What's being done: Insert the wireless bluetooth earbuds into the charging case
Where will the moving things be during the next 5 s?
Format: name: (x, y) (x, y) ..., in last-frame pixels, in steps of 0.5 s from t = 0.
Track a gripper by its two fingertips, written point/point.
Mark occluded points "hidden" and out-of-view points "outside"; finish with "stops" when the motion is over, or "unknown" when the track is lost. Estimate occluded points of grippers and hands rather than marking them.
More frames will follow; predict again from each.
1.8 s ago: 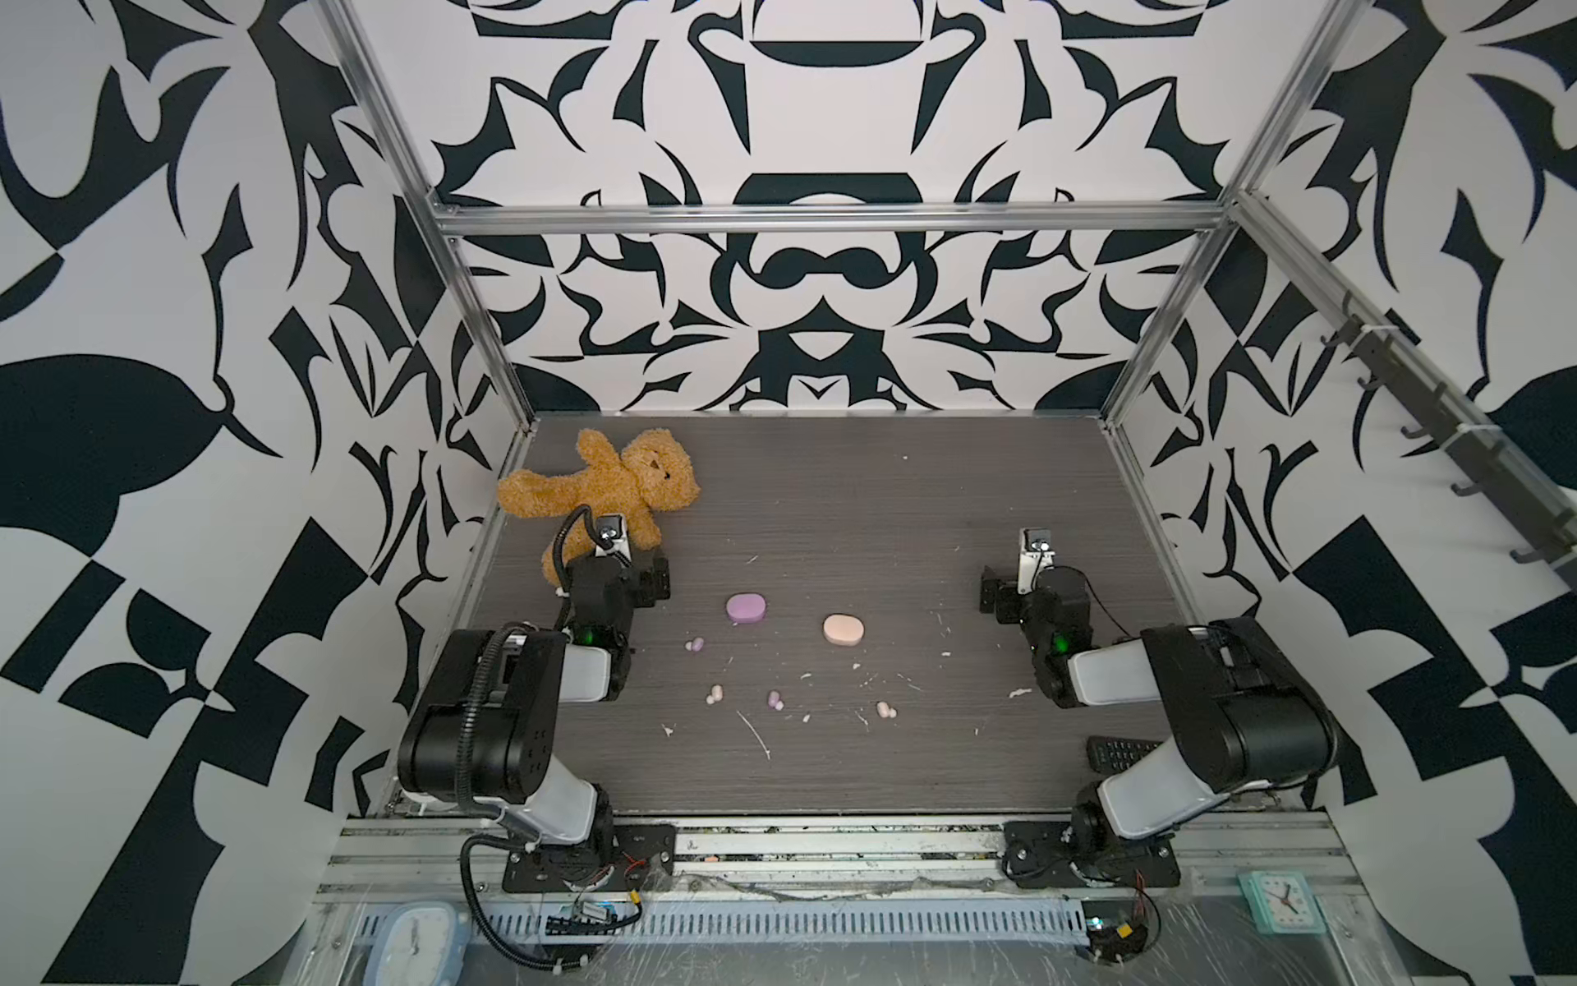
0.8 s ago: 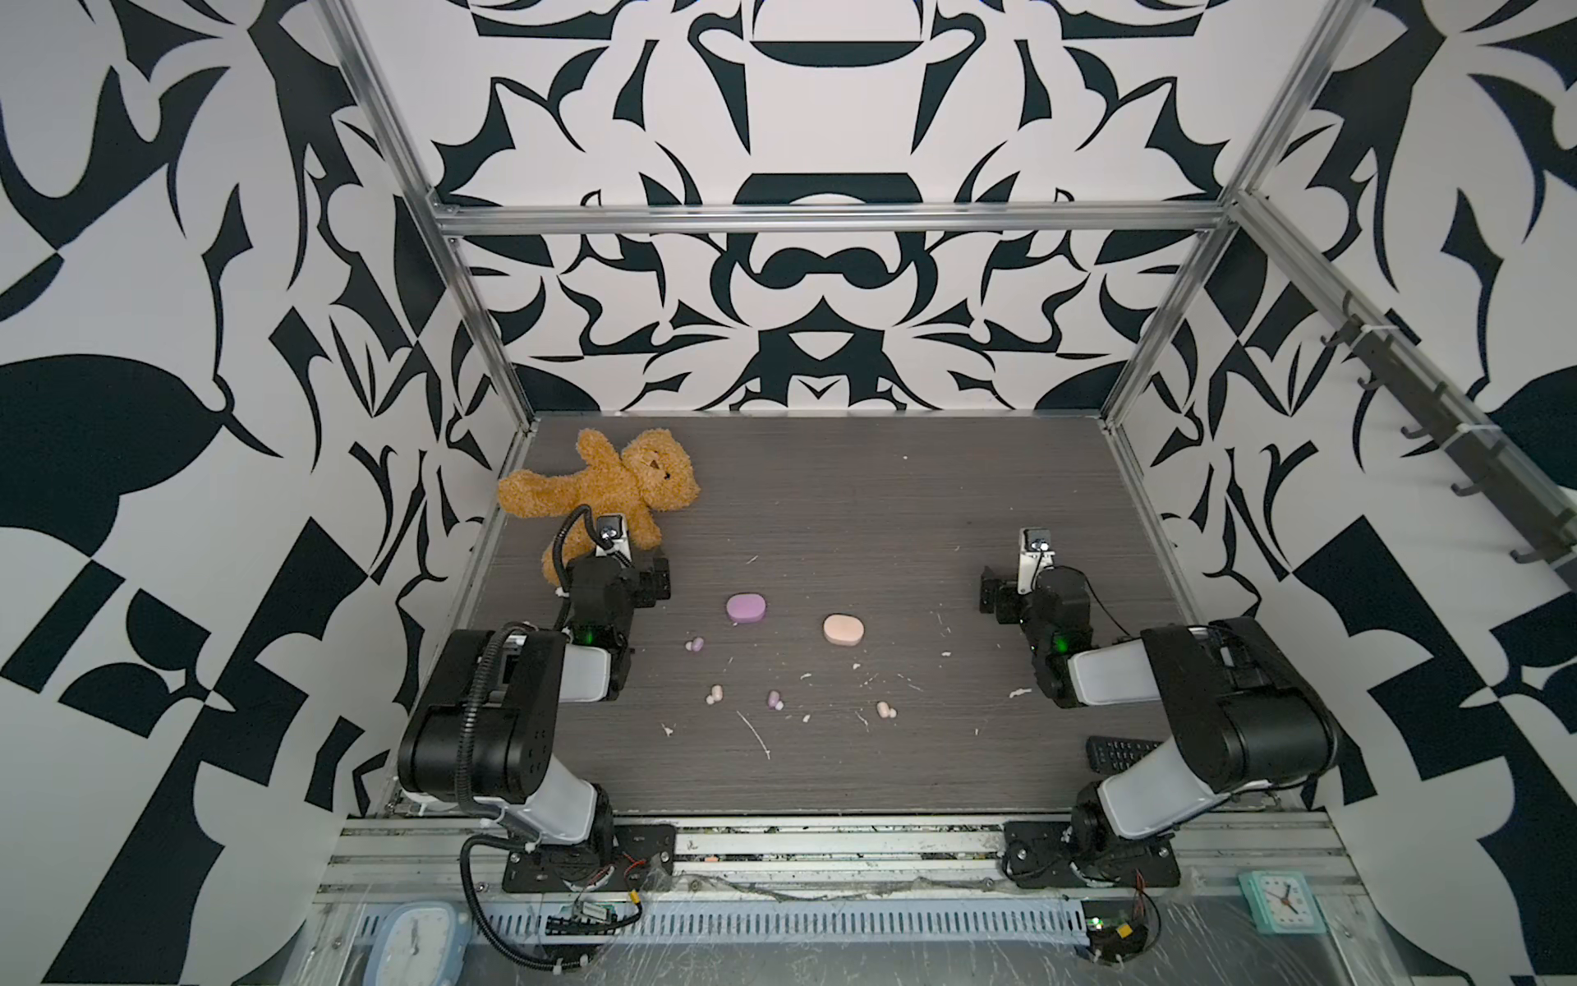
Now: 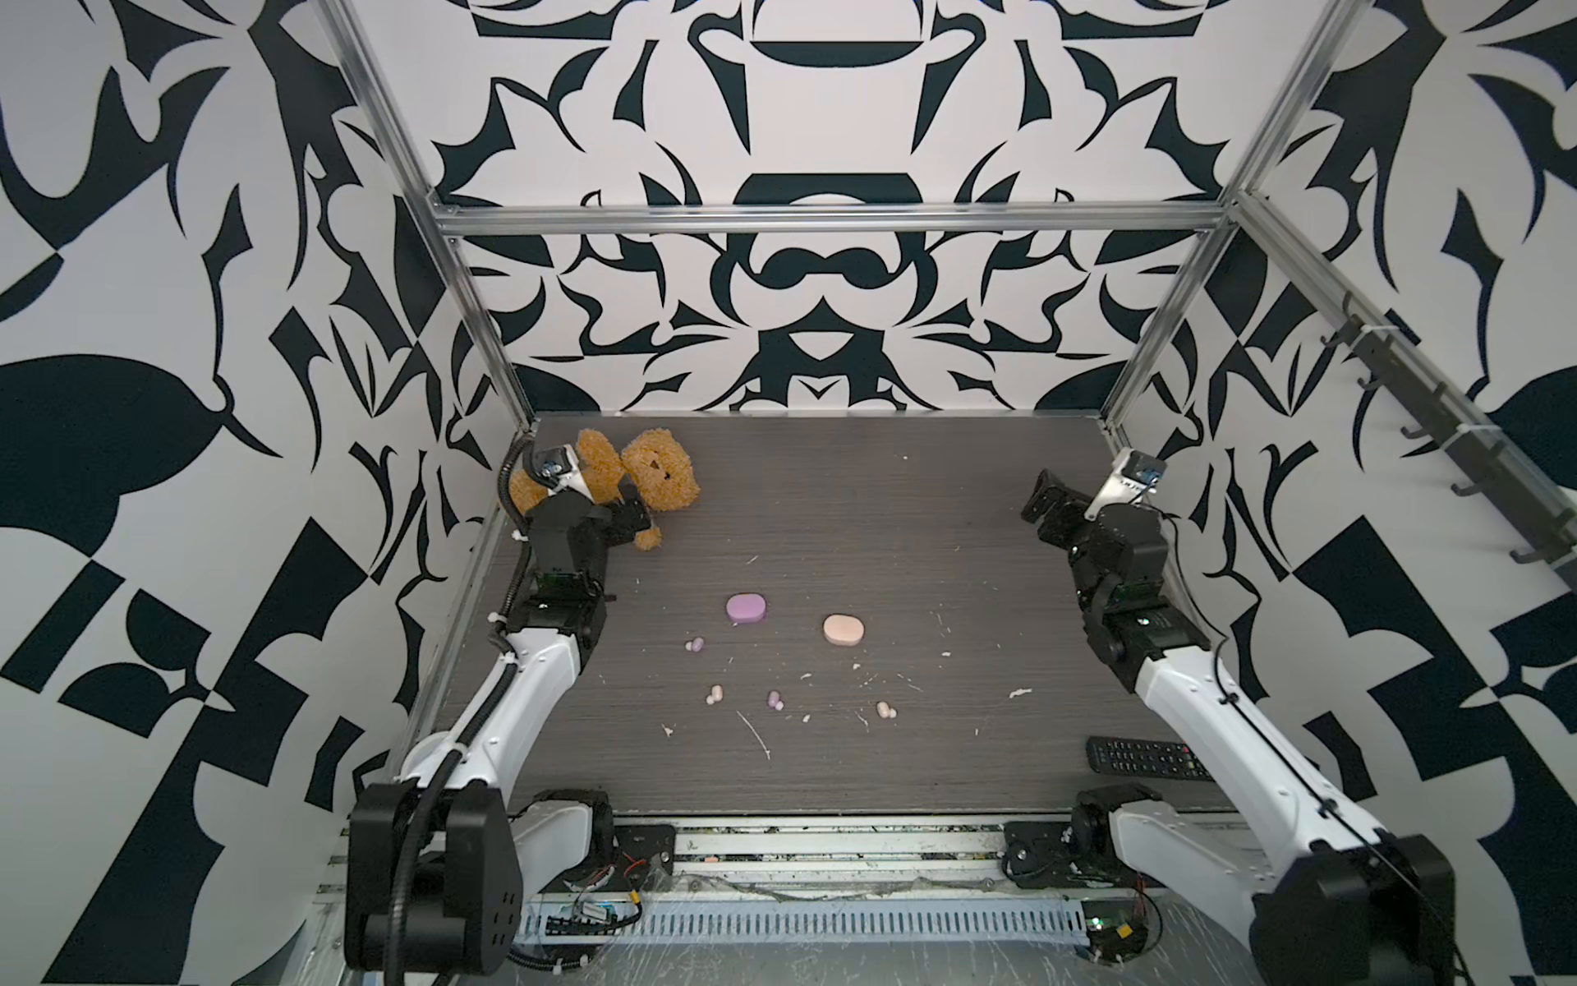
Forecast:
robot's left gripper: (560, 495)/(627, 478) (548, 573)/(609, 530) (544, 636)/(611, 599) (543, 636)/(612, 600) (547, 637)/(615, 602) (550, 637)/(618, 603) stops
robot's right gripper: (1043, 475)/(1108, 501) (959, 528)/(1020, 550) (848, 585)/(917, 585) (730, 598)/(796, 588) (719, 607)/(779, 604) (722, 609)/(774, 607) (722, 608)/(767, 606) (720, 608)/(763, 606) (721, 613)/(764, 611) (724, 613)/(761, 610) (732, 607)/(768, 603)

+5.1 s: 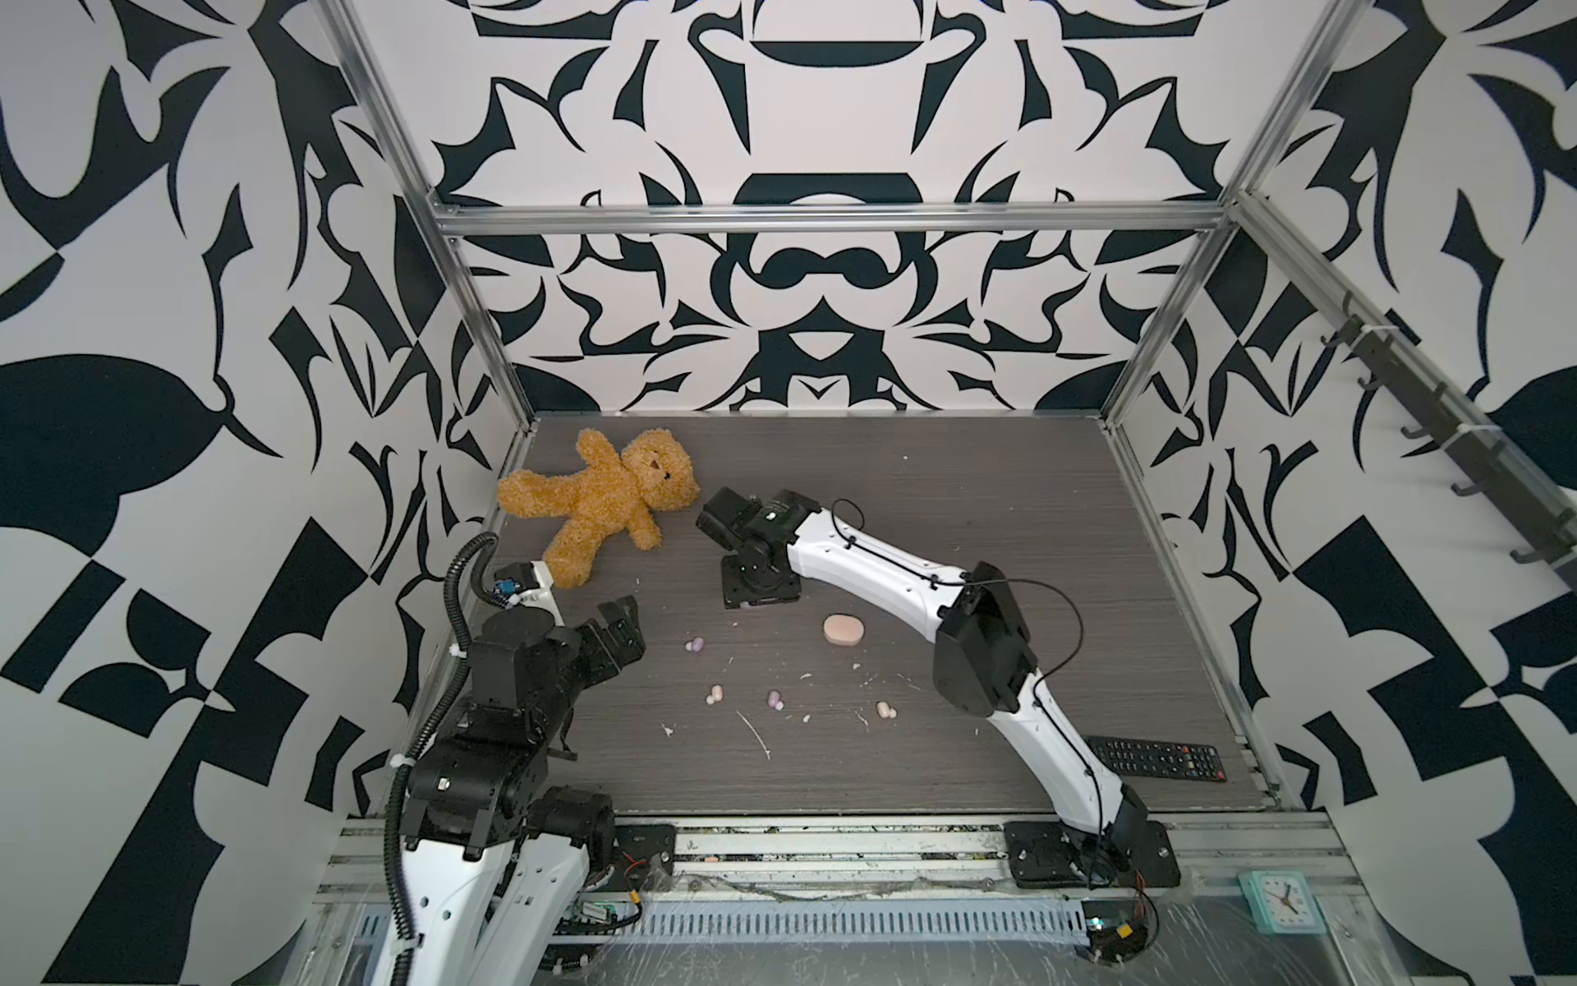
purple earbud charging case: hidden hidden (796, 594) (789, 615) (784, 624) stops
robot's left gripper: (566, 629)/(633, 601) (642, 583)/(709, 598) (717, 576)/(762, 634) (754, 604)/(783, 672) (762, 611)/(790, 678) (760, 606)/(790, 668) (761, 605)/(790, 665) (762, 608)/(788, 661) (762, 608)/(785, 654) stops
robot's right gripper: (736, 597)/(773, 593) (774, 567)/(811, 559) (782, 596)/(814, 582) (780, 630)/(805, 615) (773, 641)/(793, 625) (771, 644)/(789, 628) stops

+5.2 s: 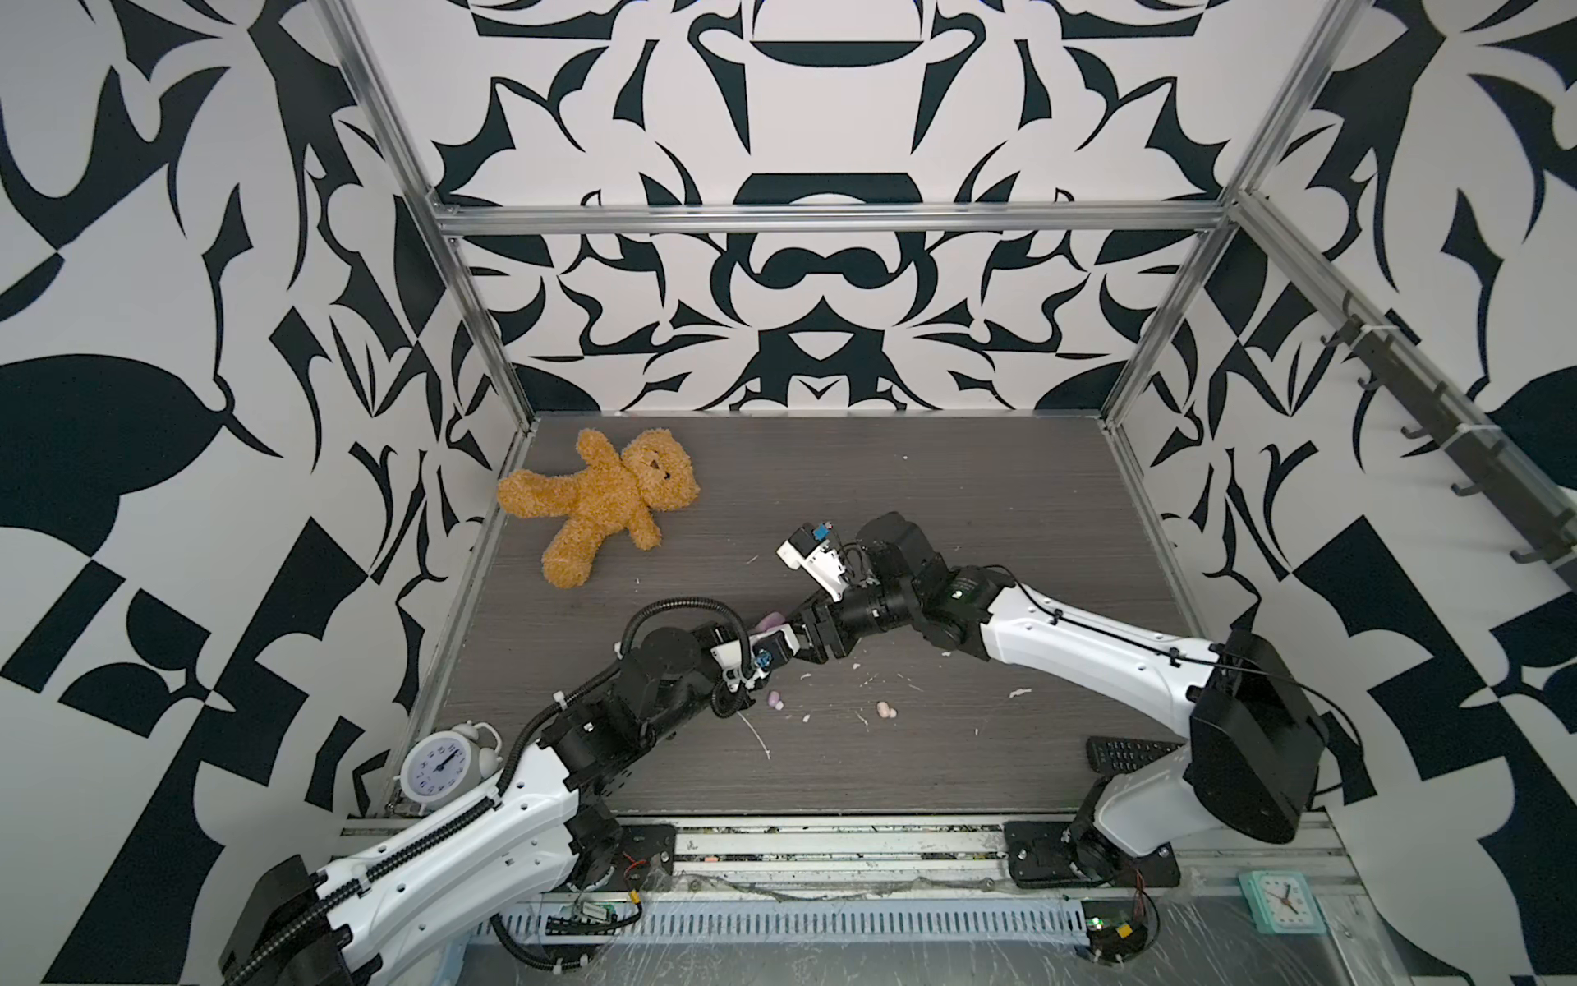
purple earbud charging case: (776, 629) (776, 629) (776, 629) (771, 631) (764, 650) (775, 687) (776, 701) stops
robot's left gripper: (765, 616)/(779, 644) (764, 615)/(778, 643) (763, 615)/(777, 643) (762, 617)/(776, 646) (769, 632)/(783, 664) (781, 680)/(791, 715) (780, 692)/(789, 728) (782, 695)/(790, 730) stops
robot's right gripper: (764, 647)/(781, 630) (763, 646)/(779, 629) (762, 648)/(780, 629) (759, 657)/(784, 630) (795, 656)/(812, 612) (814, 699)/(823, 637) (796, 725)/(808, 666) (791, 712)/(803, 663) (787, 700)/(795, 667) (784, 691)/(789, 672) (785, 682)/(787, 674)

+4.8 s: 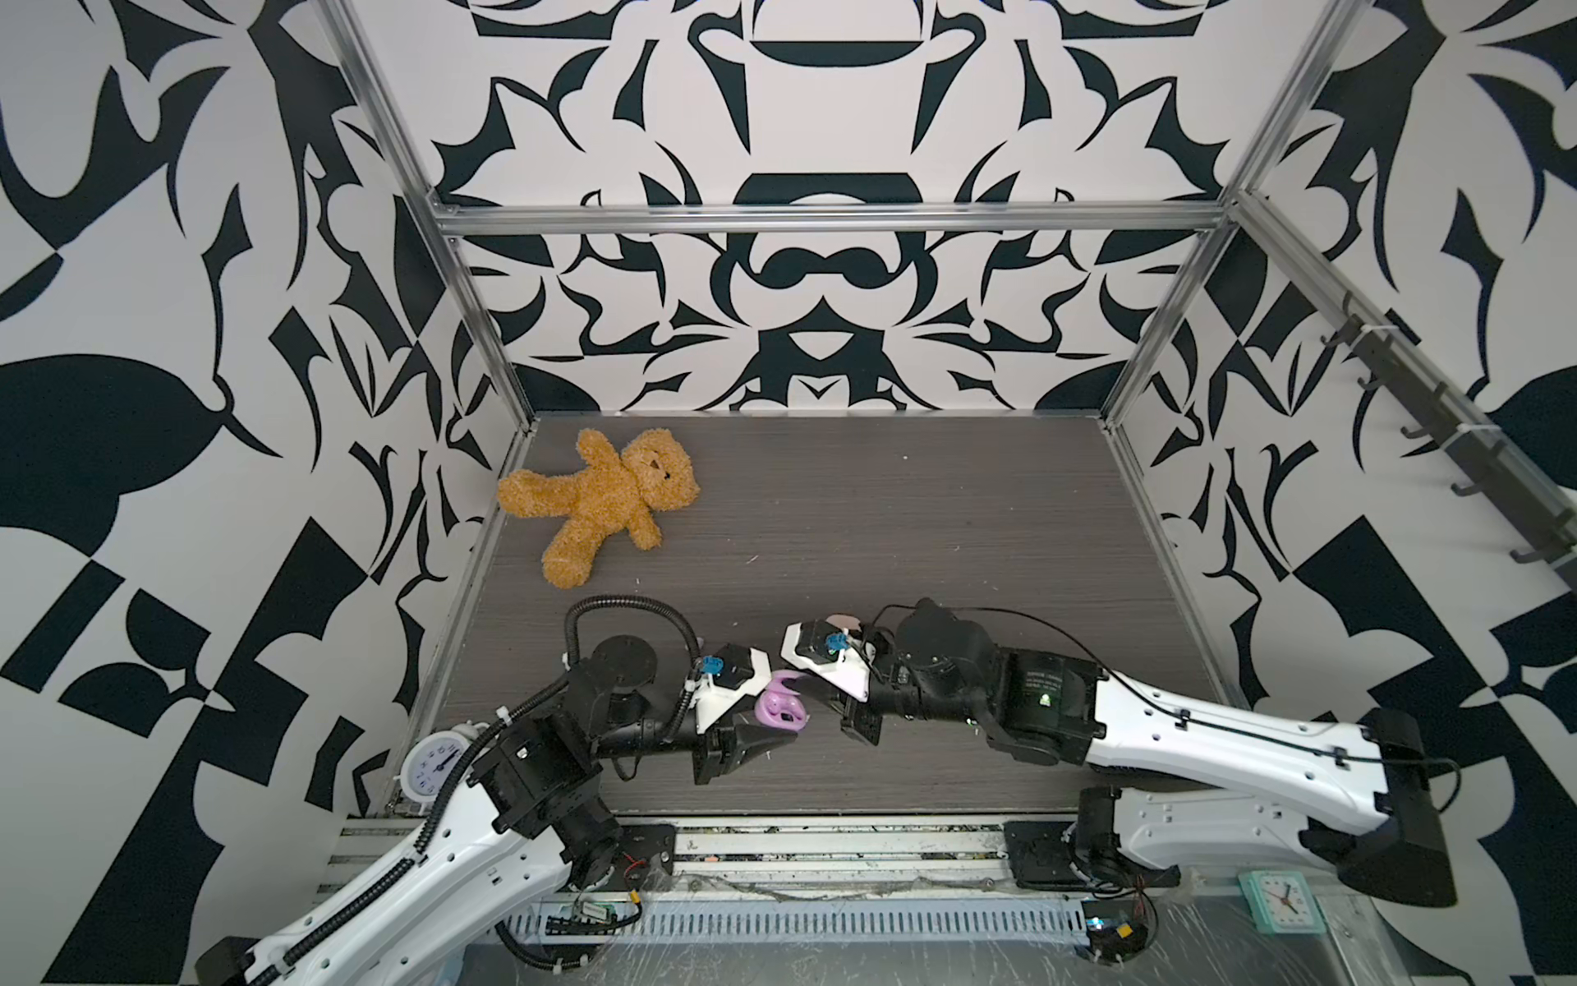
purple earbud charging case: (781, 705) (781, 705) (784, 683) (791, 611) (776, 599) (764, 599) (774, 599) stops
robot's left gripper: (787, 700)/(794, 735) (786, 699)/(794, 742) (771, 665)/(795, 745) (701, 612)/(753, 678) (592, 594)/(671, 601) stops
robot's right gripper: (784, 684)/(787, 672) (785, 683)/(787, 676) (790, 658)/(792, 650) (798, 594)/(801, 588) (779, 583)/(780, 578) (765, 580)/(766, 574) (774, 581)/(775, 576) (774, 583)/(775, 577) (773, 589)/(773, 583) stops

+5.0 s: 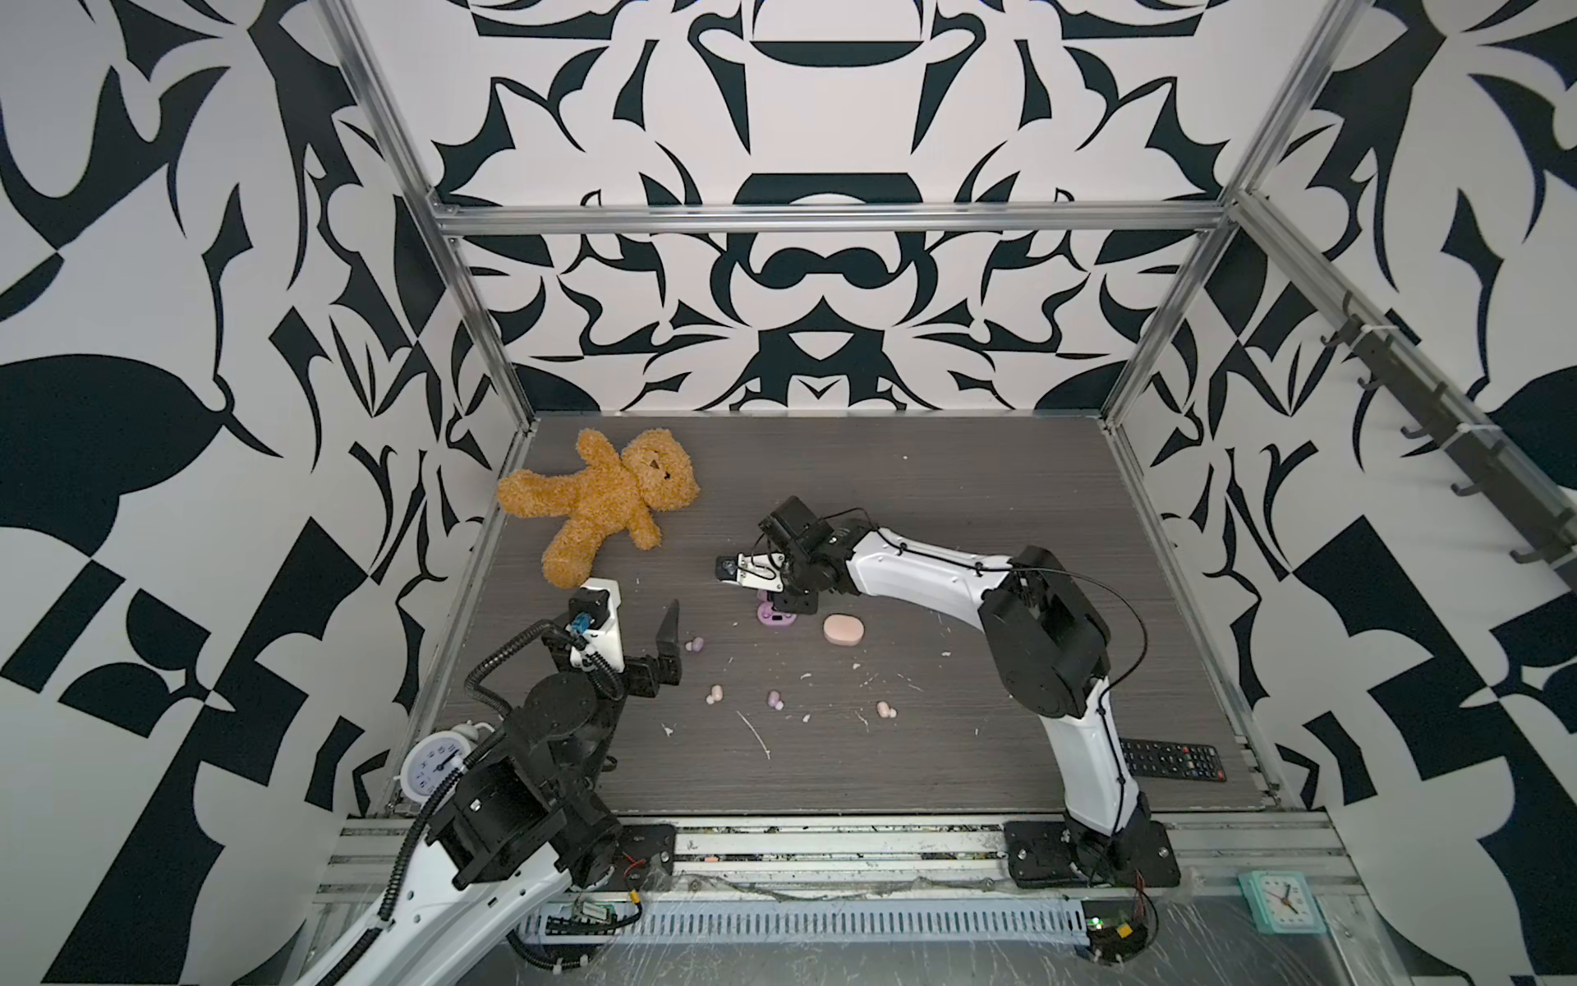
robot's left gripper: (599, 594)/(677, 604) (599, 594)/(677, 604) (612, 596)/(688, 609) (644, 582)/(719, 596) (586, 622)/(662, 612) (573, 632)/(650, 618) (582, 626)/(658, 613) (592, 624)/(666, 613) stops
robot's right gripper: (772, 597)/(773, 579) (769, 589)/(770, 569) (756, 582)/(767, 531) (781, 571)/(826, 519) (746, 647)/(807, 629) (731, 681)/(783, 680) (729, 708)/(773, 706) (732, 713)/(772, 710) (738, 707)/(774, 705) stops

